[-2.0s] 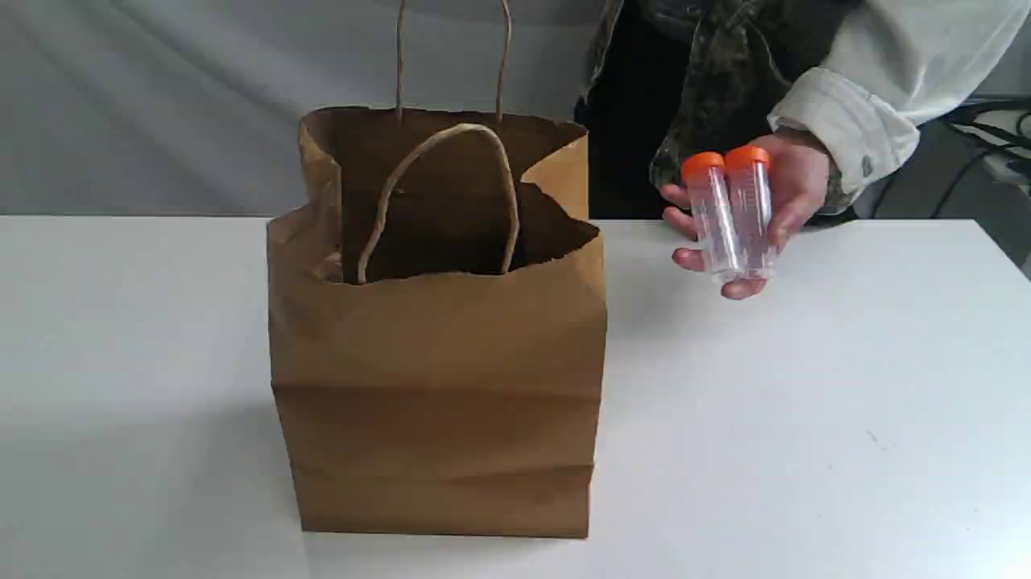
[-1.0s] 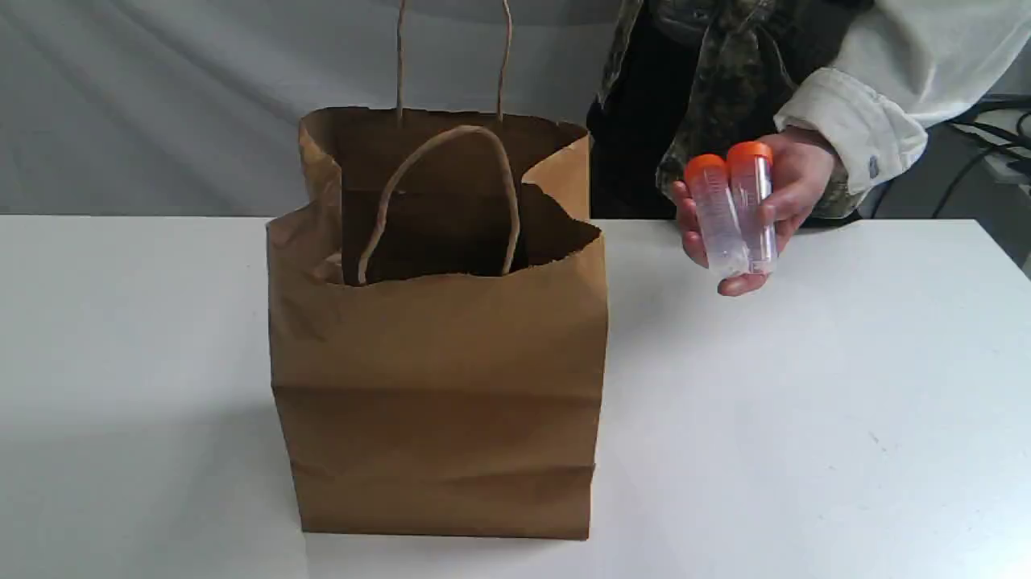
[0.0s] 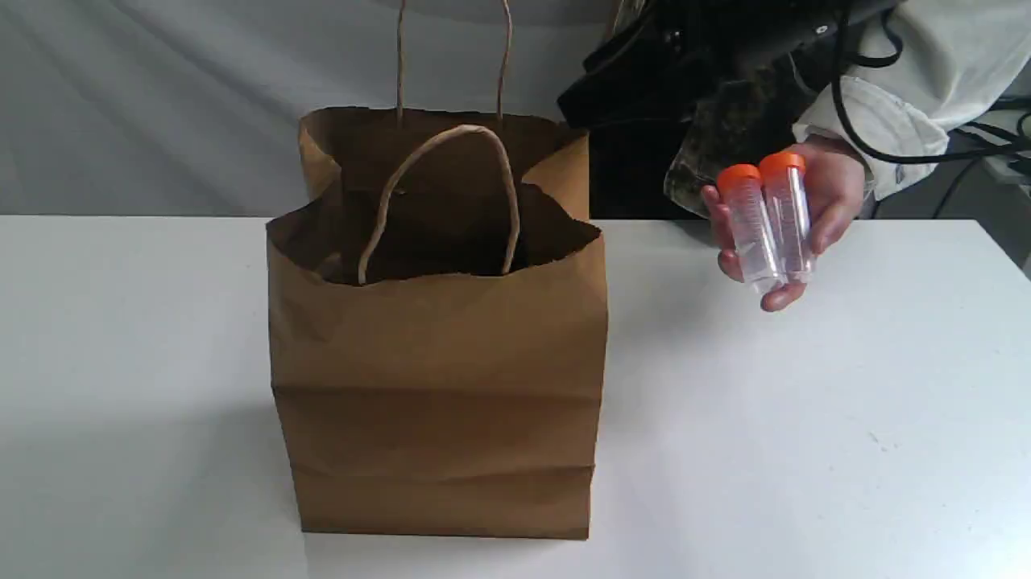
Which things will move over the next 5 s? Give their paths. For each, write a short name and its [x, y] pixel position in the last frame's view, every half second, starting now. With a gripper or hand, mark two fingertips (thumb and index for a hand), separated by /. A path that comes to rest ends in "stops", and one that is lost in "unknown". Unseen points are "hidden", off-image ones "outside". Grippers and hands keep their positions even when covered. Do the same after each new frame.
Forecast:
brown paper bag: [438, 322] [431, 315] [443, 309] [448, 308] [449, 307] [449, 301] [449, 294] [451, 301] [452, 312] [450, 320] [443, 323]
left gripper: outside outside outside outside outside outside outside outside outside [480, 158]/[425, 105] [480, 80]/[455, 55]
right gripper: [561, 101]/[569, 117] [527, 148]/[542, 163] [511, 114]/[522, 131] [499, 125]/[510, 142] [490, 146]/[503, 162] [499, 142]/[511, 158] [507, 138]/[519, 154] [510, 145]/[521, 161] [510, 155]/[522, 171] [521, 153]/[529, 176] [546, 132]/[547, 173]

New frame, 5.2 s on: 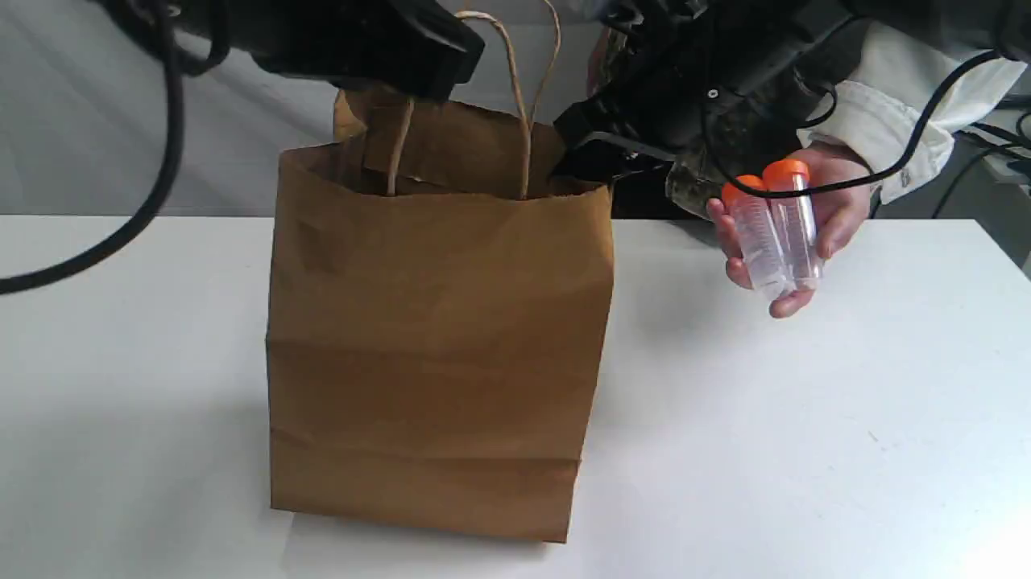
brown paper bag: [440, 325] [417, 315] [445, 331] [446, 331] [461, 325] [501, 286] [484, 307] [493, 312] [501, 317] stops
clear tube with orange cap: [757, 236] [772, 214] hidden [533, 53] hidden hidden hidden hidden hidden hidden hidden
clear tube with orange cap: [794, 225] [810, 204] hidden [522, 68] hidden hidden hidden hidden hidden hidden hidden
left gripper: [480, 48]/[467, 35] outside outside outside outside [612, 98]/[604, 71] [547, 179]/[537, 135] [569, 140]/[554, 105] [586, 109]/[567, 80] outside outside
right gripper: [556, 124]/[554, 172] [575, 113]/[585, 153] [569, 121]/[580, 158] [569, 122]/[581, 159] [571, 127]/[584, 162] [562, 119]/[574, 150] [543, 91]/[553, 137] [546, 80]/[554, 122] [548, 71]/[556, 109] outside outside
hand on the right: [823, 254]/[772, 310] [839, 238]/[781, 283] outside [449, 97]/[408, 92] outside outside outside outside [829, 128]/[833, 140] [802, 141]/[804, 157] [775, 155]/[775, 173]

